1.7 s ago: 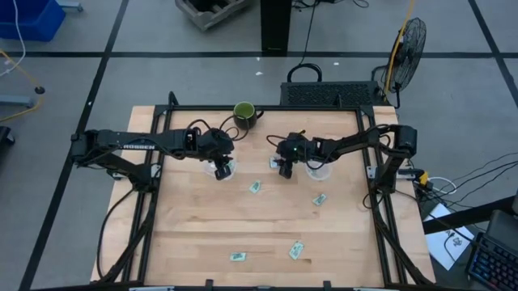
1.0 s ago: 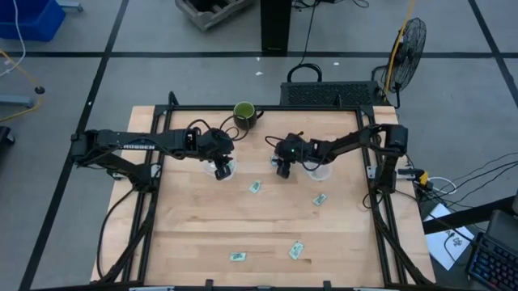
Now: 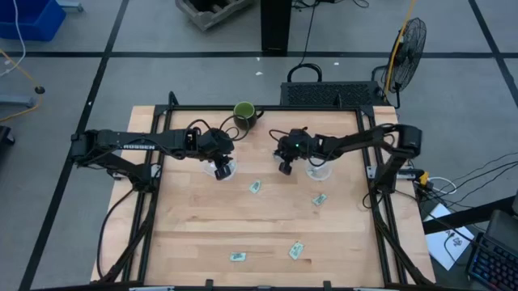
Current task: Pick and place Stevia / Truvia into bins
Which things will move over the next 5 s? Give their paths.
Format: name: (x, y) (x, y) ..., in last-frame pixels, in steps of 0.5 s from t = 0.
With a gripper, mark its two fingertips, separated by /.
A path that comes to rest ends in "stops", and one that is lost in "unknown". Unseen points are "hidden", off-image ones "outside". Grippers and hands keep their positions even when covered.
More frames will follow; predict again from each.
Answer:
green and white sweetener packet: (278, 157) (303, 163) (313, 166) (313, 167) stops
robot's left gripper: (231, 153)/(232, 158) (231, 153)/(232, 158) (231, 153)/(232, 158) (231, 153)/(232, 158) (239, 155)/(240, 160) (257, 179)/(258, 184) (254, 184)/(256, 189) (254, 183)/(256, 188) (256, 176)/(258, 181) stops
robot's right gripper: (274, 152)/(274, 152) (307, 152)/(307, 152) (320, 167)/(320, 166) (315, 166)/(316, 163) (306, 162)/(307, 158) (297, 162)/(297, 157) stops

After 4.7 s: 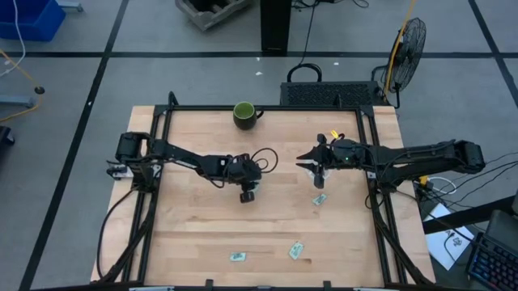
green and white sweetener packet: (255, 187) (255, 187) (255, 187) (255, 187) hidden hidden hidden (227, 167) (227, 168) hidden hidden
robot's left gripper: (258, 178)/(259, 183) (259, 176)/(259, 185) (259, 177)/(258, 188) (259, 179)/(259, 183) (256, 172)/(256, 174) (218, 160)/(218, 162) (211, 162)/(212, 163) (213, 156)/(217, 163) (225, 156)/(228, 163) (243, 163)/(245, 171) (243, 163)/(245, 170)
robot's right gripper: (297, 162)/(297, 158) (297, 162)/(297, 158) (297, 162)/(297, 158) (297, 162)/(297, 158) (297, 163)/(297, 158) (297, 163)/(297, 158) (297, 162)/(297, 158) (297, 162)/(297, 158) (296, 163)/(297, 158) (288, 187)/(288, 182) (309, 217)/(307, 212)

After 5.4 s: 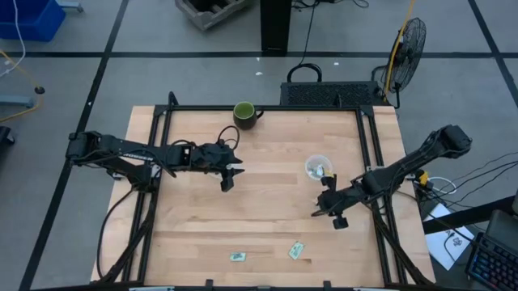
green and white sweetener packet: hidden (320, 199) (319, 199) (319, 198) (319, 198) (316, 196) (316, 172) (319, 168) hidden hidden hidden
robot's left gripper: (243, 162)/(245, 170) (243, 162)/(244, 170) (243, 162)/(244, 170) (243, 162)/(244, 170) (243, 162)/(244, 170) (243, 162)/(244, 170) (243, 162)/(245, 170) (243, 162)/(245, 170) (243, 162)/(245, 170) (243, 189)/(242, 197) (231, 235)/(230, 243)
robot's right gripper: (318, 211)/(316, 206) (318, 204)/(317, 199) (316, 206)/(315, 201) (316, 205)/(315, 200) (316, 203)/(316, 200) (314, 199)/(314, 199) (310, 178)/(310, 178) (314, 166)/(315, 165) (302, 166)/(304, 161) (295, 183)/(295, 178) (295, 182)/(295, 177)

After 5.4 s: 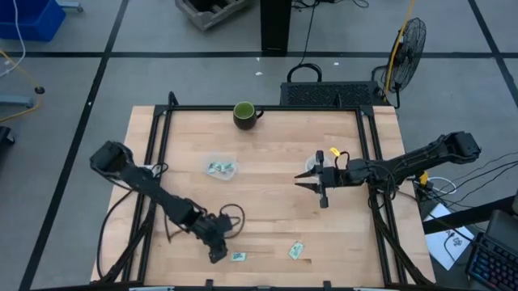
robot's left gripper: (225, 243)/(227, 250) (230, 245)/(231, 254) (231, 246)/(230, 255) (232, 247)/(230, 256) (235, 249)/(232, 258) (237, 255)/(233, 261) (236, 256)/(235, 259) (238, 253)/(235, 260) (239, 254)/(236, 261) (240, 250)/(237, 257) (238, 249)/(235, 256)

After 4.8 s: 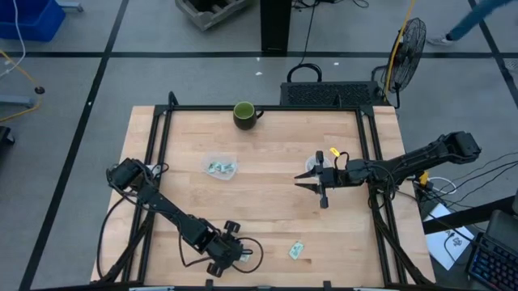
green and white sweetener packet: (242, 257) (244, 256) (246, 258) (245, 258) (243, 232) (240, 205) hidden hidden (222, 171) stops
robot's left gripper: (238, 250)/(236, 257) (240, 247)/(237, 254) (244, 250)/(241, 257) (242, 250)/(239, 257) (241, 242)/(241, 242) (220, 169)/(220, 170) (213, 163)/(214, 167) (219, 159)/(221, 165) (245, 156)/(247, 162) stops
robot's right gripper: (295, 183)/(295, 177) (295, 183)/(295, 177) (295, 183)/(295, 178) (295, 183)/(295, 178) (295, 183)/(295, 178) (295, 183)/(295, 178) (295, 183)/(295, 178) (296, 189)/(296, 184) (301, 211)/(300, 206) (302, 242)/(299, 236) (299, 252)/(294, 241)

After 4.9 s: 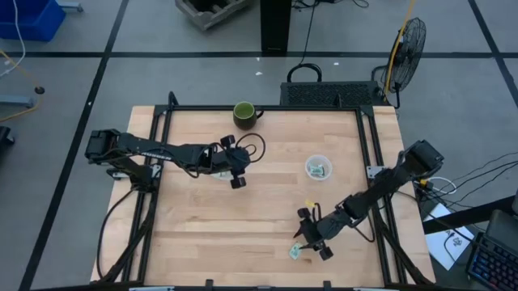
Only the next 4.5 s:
green and white sweetener packet: (296, 250) (296, 250) (295, 247) (305, 209) (316, 170) (318, 165) (317, 167) stops
robot's left gripper: (247, 155)/(249, 162) (247, 156)/(249, 163) (247, 156)/(249, 163) (247, 156)/(249, 163) (247, 156)/(249, 163) (247, 156)/(249, 163) (247, 156)/(249, 163) (222, 147)/(225, 154) (183, 138)/(187, 144) (196, 150)/(197, 157)
robot's right gripper: (299, 249)/(294, 239) (299, 254)/(293, 244) (298, 252)/(295, 245) (295, 239)/(294, 237) (312, 177)/(313, 175) (316, 170)/(317, 166) (315, 175)/(317, 166) (325, 167)/(326, 158) (337, 159)/(339, 151) (337, 176)/(334, 166)

